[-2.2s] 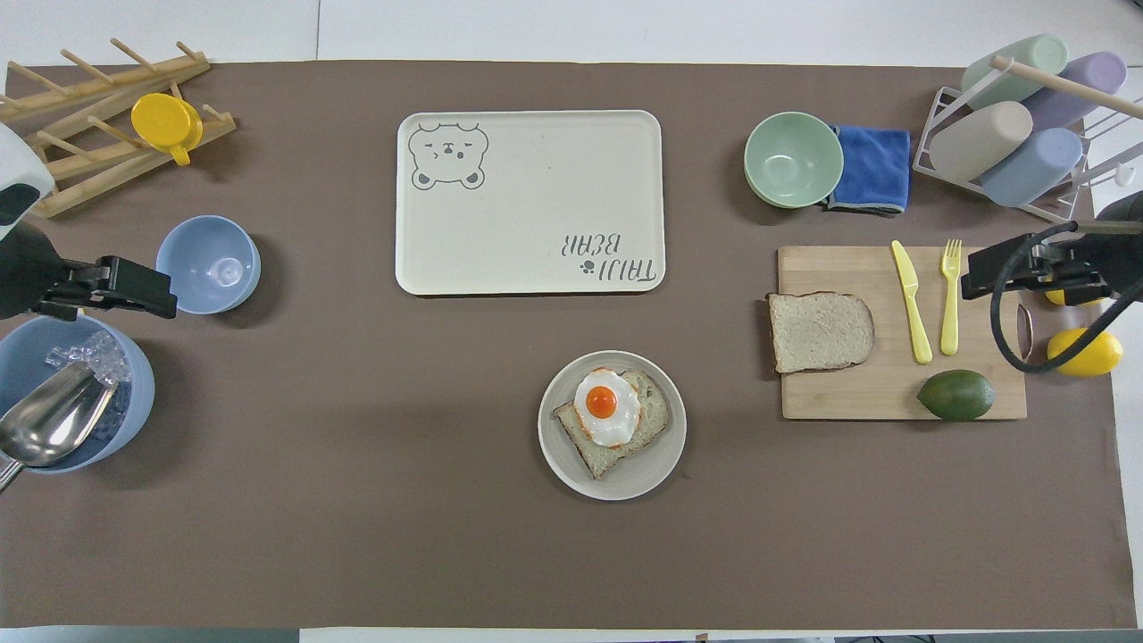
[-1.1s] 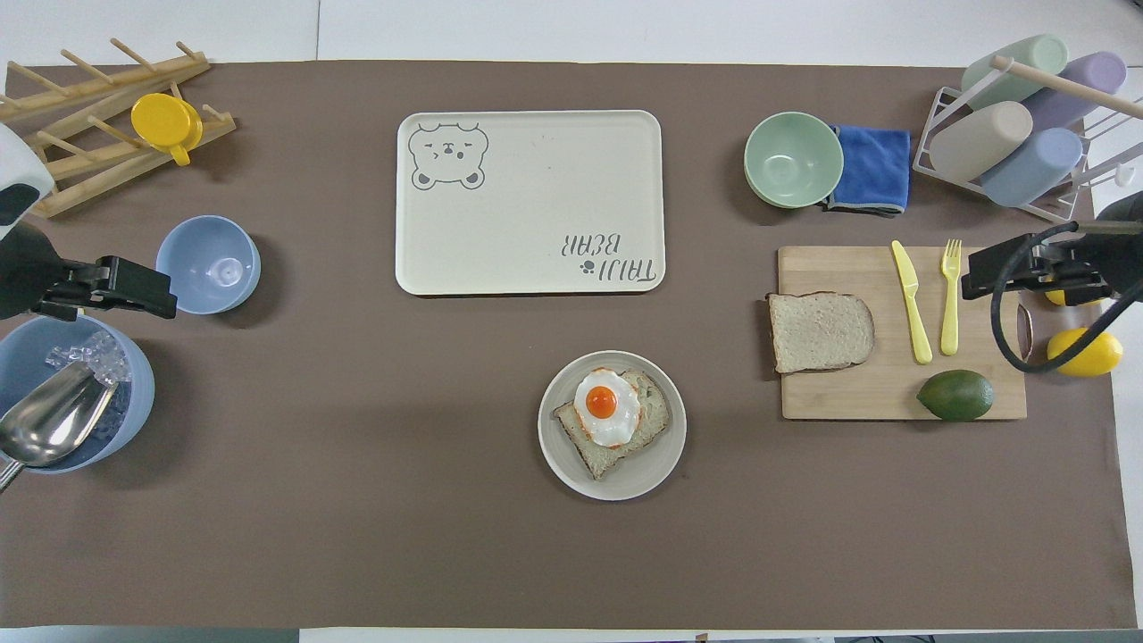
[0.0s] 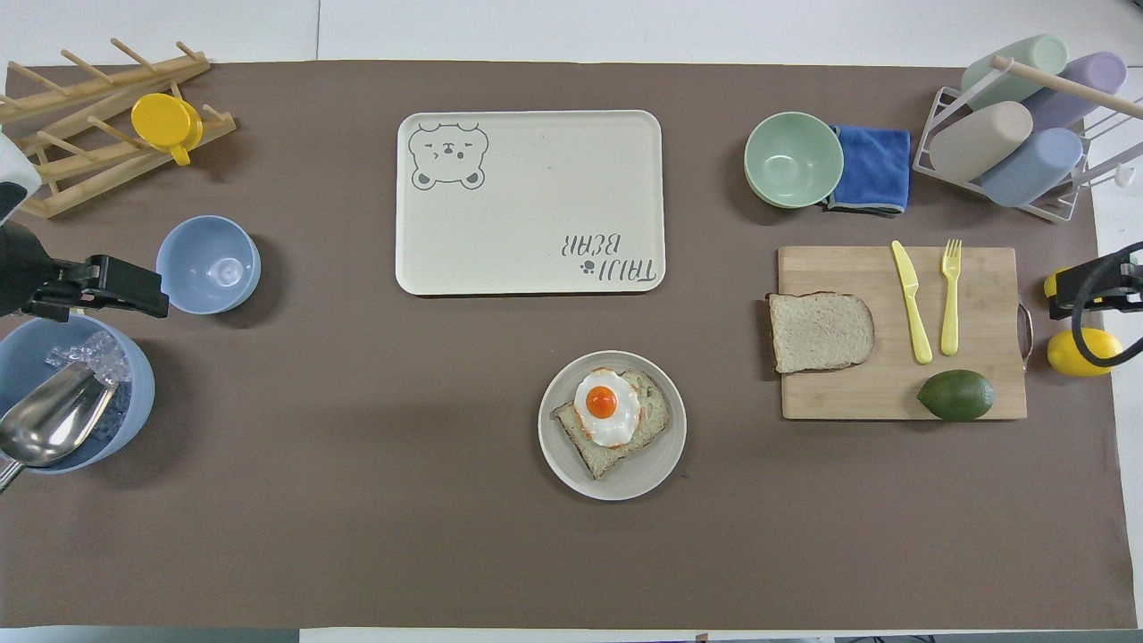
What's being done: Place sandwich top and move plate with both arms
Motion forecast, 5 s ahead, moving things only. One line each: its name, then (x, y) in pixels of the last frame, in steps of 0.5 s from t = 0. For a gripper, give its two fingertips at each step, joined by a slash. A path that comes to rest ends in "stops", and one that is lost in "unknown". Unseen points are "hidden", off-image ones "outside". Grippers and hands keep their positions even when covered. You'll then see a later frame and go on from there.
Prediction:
plain bread slice: (822, 330) hidden (822, 330) (822, 330) (822, 330) (822, 330) (822, 330) (822, 330) (822, 330) (828, 325) (852, 312)
robot's right gripper: outside/(1062, 317) (880, 352)/(793, 360) (808, 327)/(735, 333) (794, 334)/(727, 344) (798, 346)/(737, 357) (800, 344)/(748, 353) (803, 341)/(759, 349) (803, 342)/(767, 348) (793, 343)/(779, 345) (797, 340)/(789, 341) (848, 322)/(840, 325)

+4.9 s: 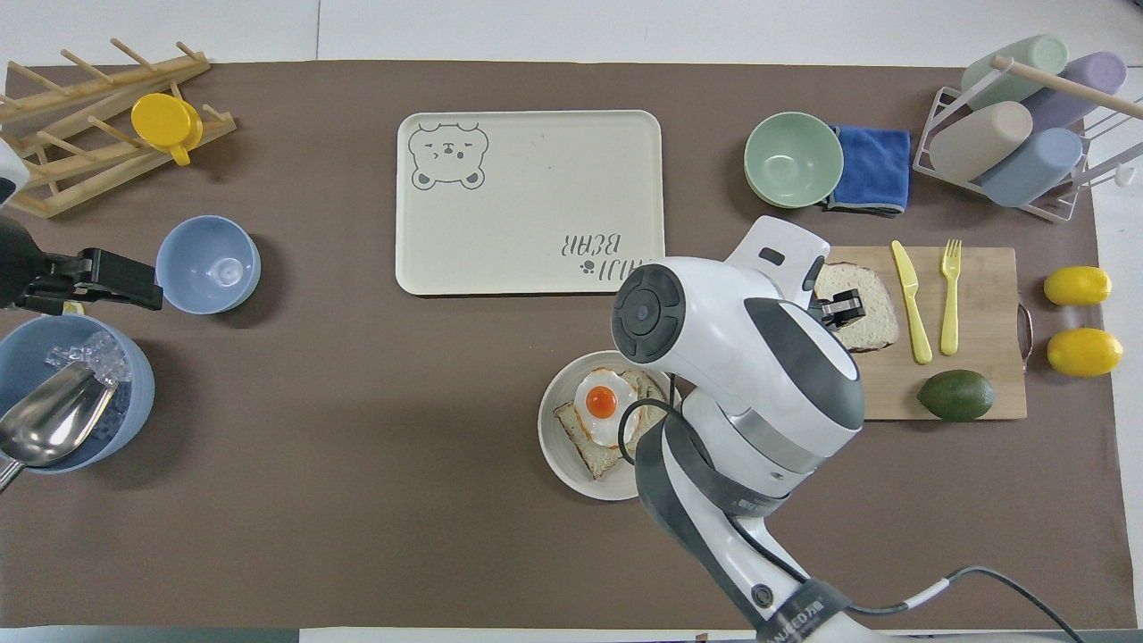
plain bread slice: (847, 307) (827, 327) (716, 361) (616, 406) (625, 397) (623, 397) (616, 404) stops
robot's left gripper: (150, 296)/(55, 302) (150, 295)/(55, 301) (150, 294)/(55, 300) (138, 291)/(43, 299) (138, 291)/(43, 299) (140, 288)/(46, 296) (143, 287)/(49, 295) (144, 286)/(50, 294) (179, 283)/(92, 291) (350, 321)/(276, 324) (477, 362)/(410, 364)
robot's right gripper: (831, 319)/(824, 321) (782, 347)/(774, 350) (647, 386)/(640, 389) (600, 419)/(594, 420) (605, 411)/(599, 412) (599, 412)/(593, 413) (590, 416)/(573, 418) (577, 420)/(524, 421) (696, 336)/(615, 327) (970, 330)/(867, 320) (1066, 324)/(961, 318)

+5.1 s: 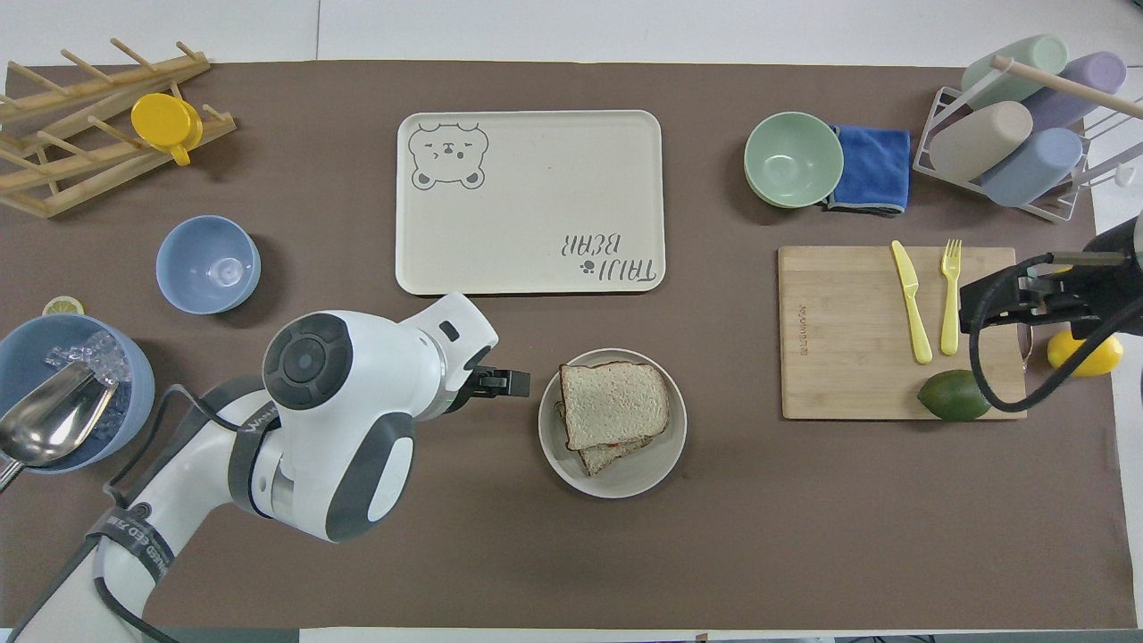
plain bread slice: (614, 404) (614, 404) (614, 404) (614, 404) (614, 404) (613, 402) (599, 378) (565, 309) (512, 188) (508, 161) (516, 166)
round white plate: (611, 423) (611, 423) (611, 423) (611, 423) (611, 423) (610, 421) (597, 398) (564, 335) (518, 216) (515, 184) (523, 189)
sandwich base bread slice: (611, 423) (611, 423) (611, 423) (611, 423) (611, 423) (610, 421) (597, 397) (564, 333) (516, 216) (513, 186) (520, 191)
robot's left gripper: (504, 372)/(438, 370) (547, 409)/(485, 408) (558, 416)/(509, 416) (556, 417)/(514, 417) (553, 415)/(521, 415) (544, 414)/(537, 414) (543, 412)/(540, 412) (499, 355)/(496, 356) (442, 240)/(439, 241) (447, 201)/(445, 203) (456, 205)/(454, 207)
robot's right gripper: (1072, 326)/(967, 321) (1092, 313)/(989, 311) (1092, 311)/(992, 307) (1107, 283)/(1006, 279) stops

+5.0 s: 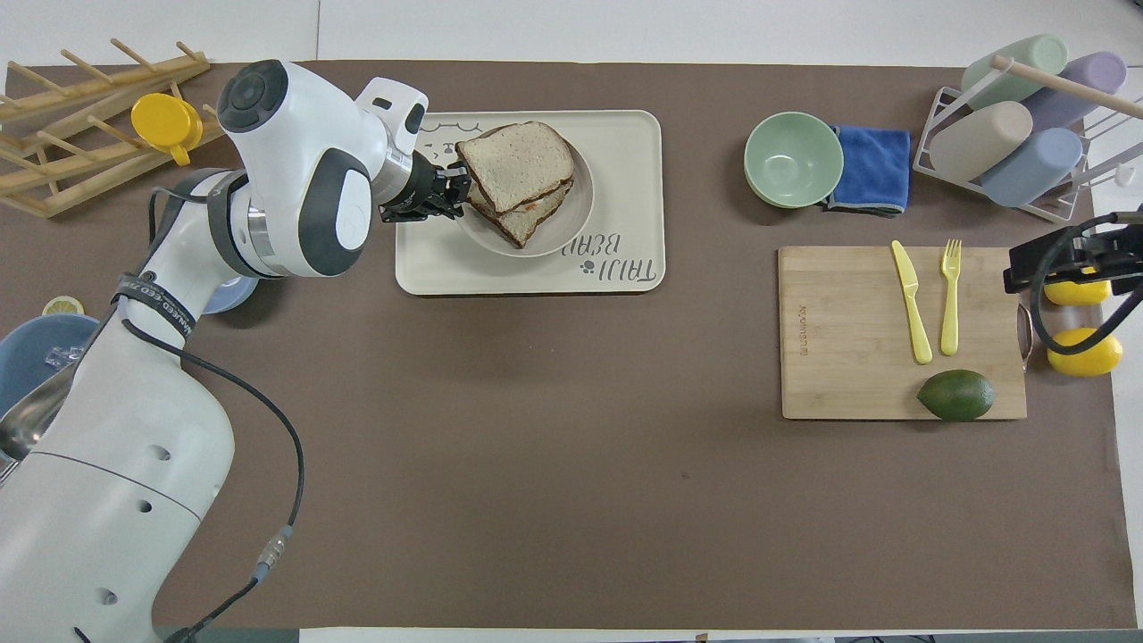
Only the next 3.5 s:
robot's left gripper: (456, 205)/(454, 207) (454, 214)/(450, 216) (450, 190)/(403, 212) (300, 174)/(229, 200) (143, 252)/(51, 272) (188, 308)/(100, 316) (138, 299)/(40, 305) (141, 296)/(44, 301)

